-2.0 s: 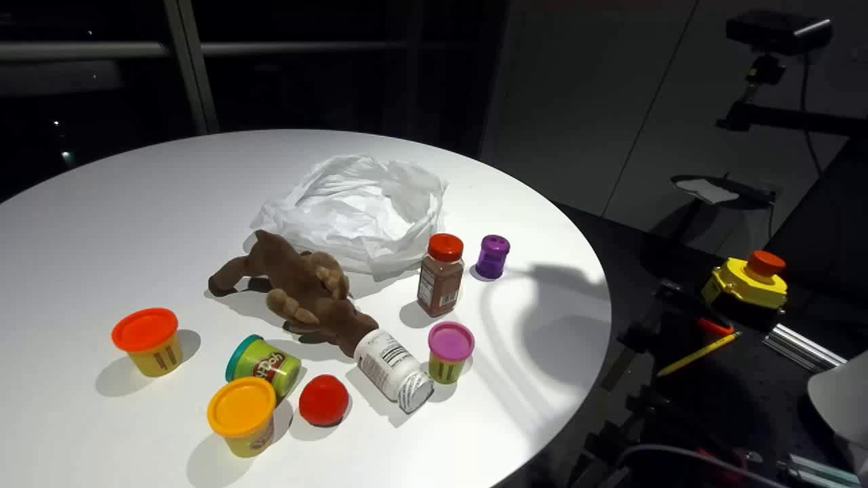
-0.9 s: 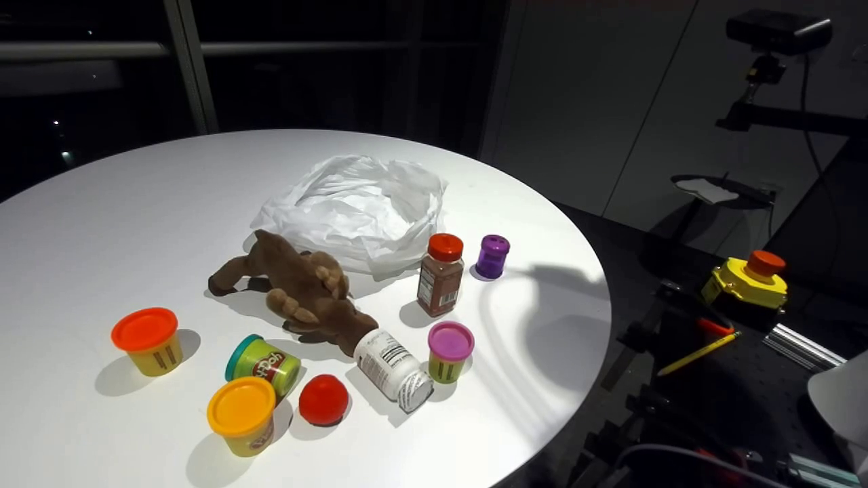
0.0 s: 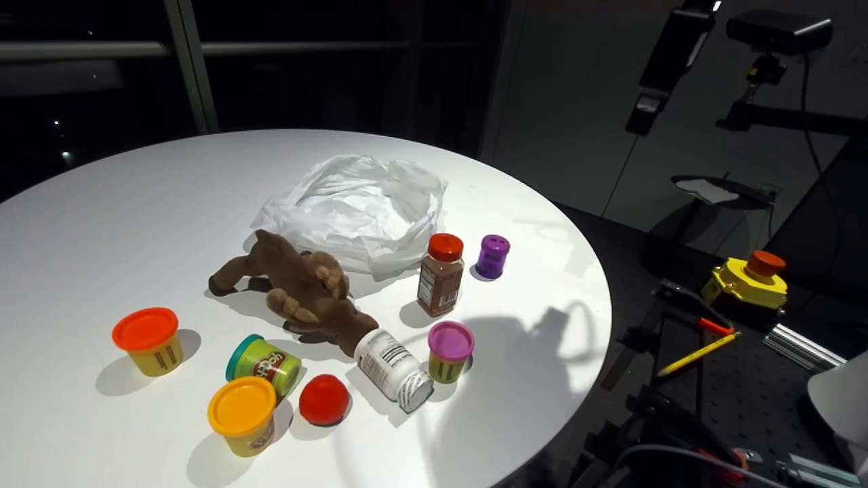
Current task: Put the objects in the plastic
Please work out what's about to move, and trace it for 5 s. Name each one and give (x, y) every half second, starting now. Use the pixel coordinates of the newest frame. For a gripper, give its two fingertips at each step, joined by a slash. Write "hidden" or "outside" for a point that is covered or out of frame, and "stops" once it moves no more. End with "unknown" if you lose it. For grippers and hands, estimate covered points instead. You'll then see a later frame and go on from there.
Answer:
small purple shaker: (492, 256) (492, 256) (492, 256) (492, 256) (494, 253) (496, 250) (500, 249) (503, 247) (501, 197) (447, 148) (398, 186)
gripper: (648, 108)/(632, 132) (565, 196)/(550, 233) (547, 255)/(532, 296) (517, 260)/(495, 303) (519, 239)/(493, 275) (524, 222)/(495, 252) (519, 237)/(492, 265) (505, 243)/(490, 257) (516, 205)/(499, 218) (453, 146)/(431, 156) (406, 190)/(383, 198)

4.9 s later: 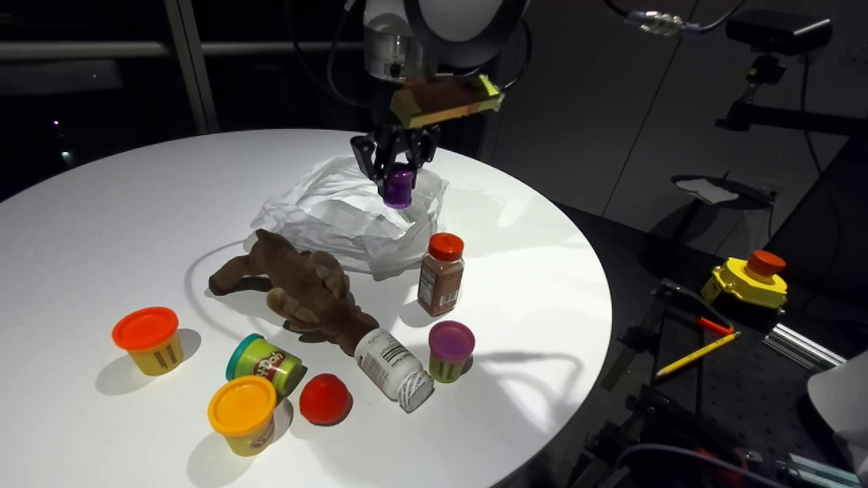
small purple shaker: (397, 186) (402, 188) (409, 204) stops
red-capped spice bottle: (441, 275) (441, 275) (441, 275) (441, 275) (441, 275) (441, 275) (441, 275) (441, 275) (441, 275) (440, 267) (424, 211)
gripper: (408, 186)/(385, 194) (408, 183)/(385, 188) (422, 212)/(400, 217) (440, 151)/(398, 154) (477, 105)/(429, 115) (496, 170)/(443, 197) (504, 232)/(452, 257) (492, 240)/(440, 260) (478, 249)/(428, 268) (453, 249)/(426, 259) (461, 227)/(435, 240)

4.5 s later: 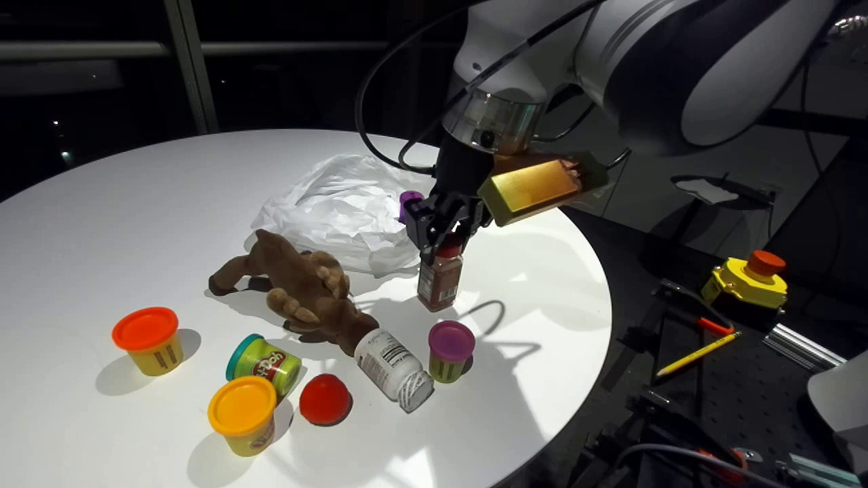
red-capped spice bottle: (441, 271) (425, 215) (409, 158) (396, 127) (389, 144) (381, 162) (377, 175) stops
gripper: (453, 250)/(426, 260) (461, 232)/(435, 245) (433, 116)/(403, 125) (403, 112)/(375, 115) (390, 151)/(364, 151) (392, 152)/(367, 151) (393, 159)/(364, 156) (410, 99)/(358, 90) (447, 126)/(384, 131) (523, 287)/(468, 331) (530, 346)/(484, 410)

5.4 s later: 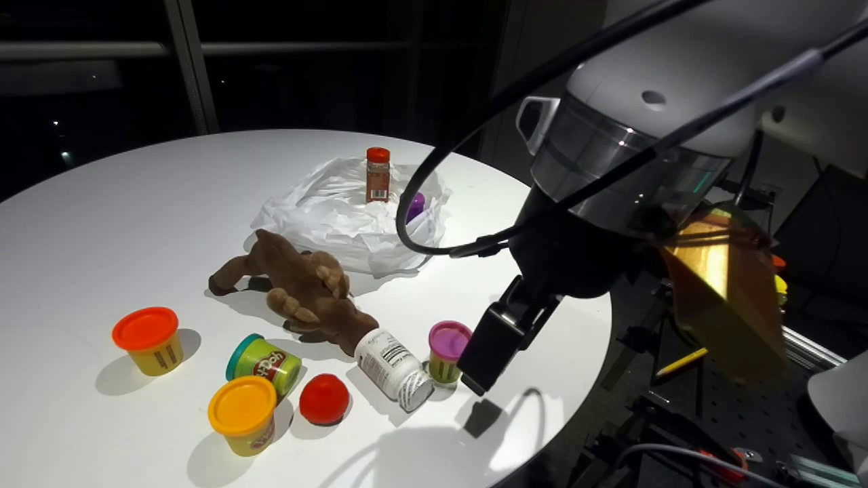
pink-lidded Play-Doh tub: (450, 351) (450, 351) (443, 352) (433, 339) (429, 294) (399, 238) (383, 215) (368, 194) (350, 192) (336, 201) (336, 201)
gripper: (518, 326)/(474, 384) (500, 321)/(453, 372) (475, 337)/(432, 376) (455, 362)/(430, 382) (446, 302)/(424, 315) (419, 252)/(395, 262) (385, 166)/(362, 169) (377, 184)/(357, 187) (366, 185)/(335, 186) (375, 142)/(317, 141) (447, 178)/(383, 197)

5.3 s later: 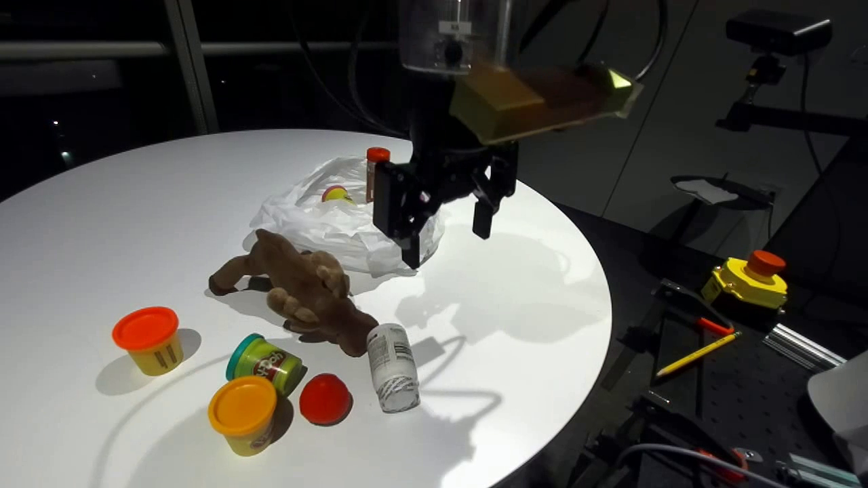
white pill bottle: (393, 367) (393, 367) (393, 367) (393, 367) (392, 361) (387, 314) (384, 189) (377, 191) (380, 200) (385, 212) (387, 214)
gripper: (477, 233)/(413, 260) (482, 297)/(406, 317) (467, 337)/(383, 350) (442, 347)/(359, 359) (416, 362)/(370, 370) (405, 321)/(364, 324) (404, 180)/(367, 176) (394, 189)/(362, 189) (383, 191)/(355, 194) (402, 214)/(375, 219) (404, 145)/(351, 146)

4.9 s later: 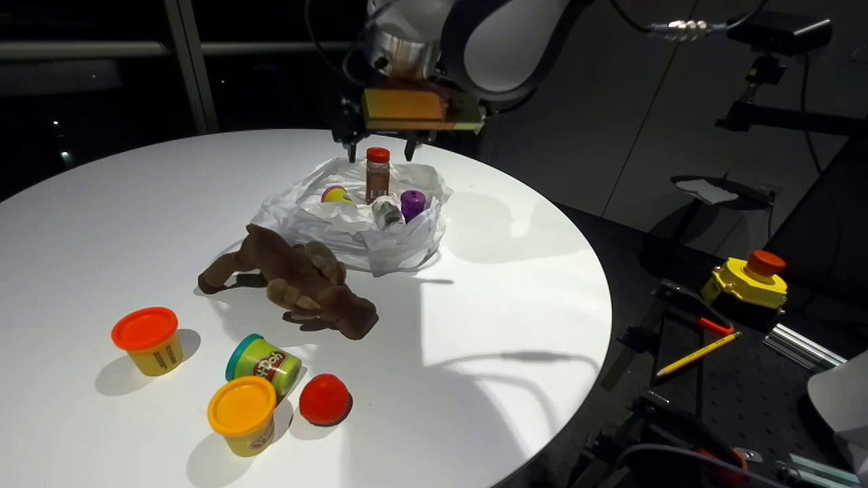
red ball: (324, 400) (324, 400) (324, 400) (324, 400) (324, 400) (324, 400) (324, 400) (325, 398) (325, 394) (330, 373) (331, 252)
gripper: (404, 157)/(353, 159) (406, 117)/(330, 122) (429, 255)/(356, 311) (431, 270)/(363, 331) (417, 293)/(347, 365) (350, 366)/(285, 482) (340, 343)/(291, 445) (345, 357)/(303, 451) (342, 376)/(322, 420) (348, 357)/(330, 398) (351, 237)/(326, 267)

